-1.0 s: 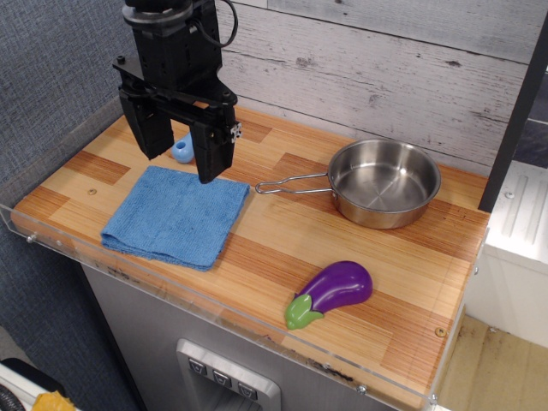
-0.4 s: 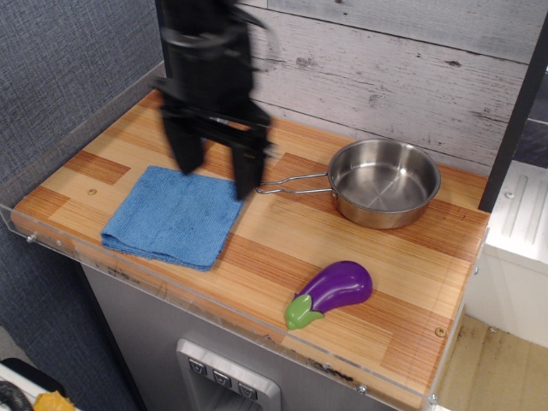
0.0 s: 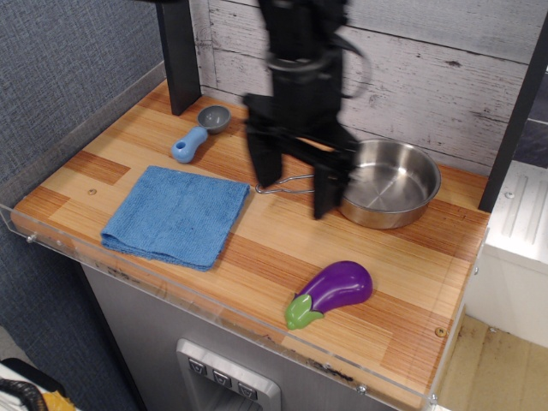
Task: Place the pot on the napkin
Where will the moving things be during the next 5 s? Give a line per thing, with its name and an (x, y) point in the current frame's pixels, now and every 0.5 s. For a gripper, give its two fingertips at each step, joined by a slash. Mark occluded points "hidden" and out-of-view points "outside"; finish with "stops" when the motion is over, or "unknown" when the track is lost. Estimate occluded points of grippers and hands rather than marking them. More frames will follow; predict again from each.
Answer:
steel pot with wire handle: (378, 183) (378, 183) (378, 183) (378, 183) (378, 183) (356, 190) (336, 187) (272, 164) (158, 147) (143, 178) (147, 197)
black robot gripper: (266, 184)/(322, 216) (349, 179)/(403, 214) (374, 181)/(426, 216) (374, 200)/(420, 233) (383, 209)/(408, 229) (383, 213)/(398, 224) (357, 180)/(368, 187) (286, 148)/(295, 153) (164, 132)/(172, 137) (152, 165)/(160, 169) (158, 187)/(167, 191)

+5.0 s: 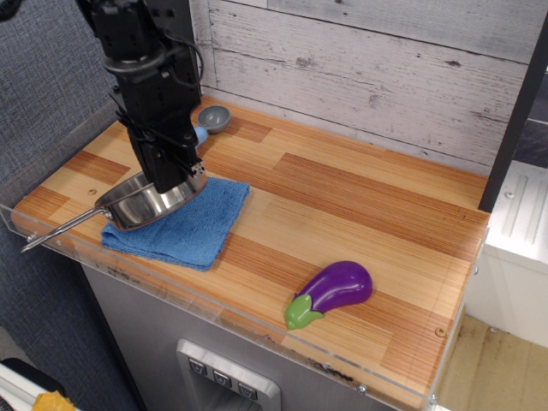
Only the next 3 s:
steel pot with wire handle: (147, 197) (151, 199) (164, 211) stops
black robot gripper: (158, 187)/(167, 191) (166, 194)/(176, 199) (169, 199)/(188, 208) (168, 176)/(205, 202) (170, 155)/(213, 186) (160, 152)/(211, 182) (146, 152)/(198, 183)

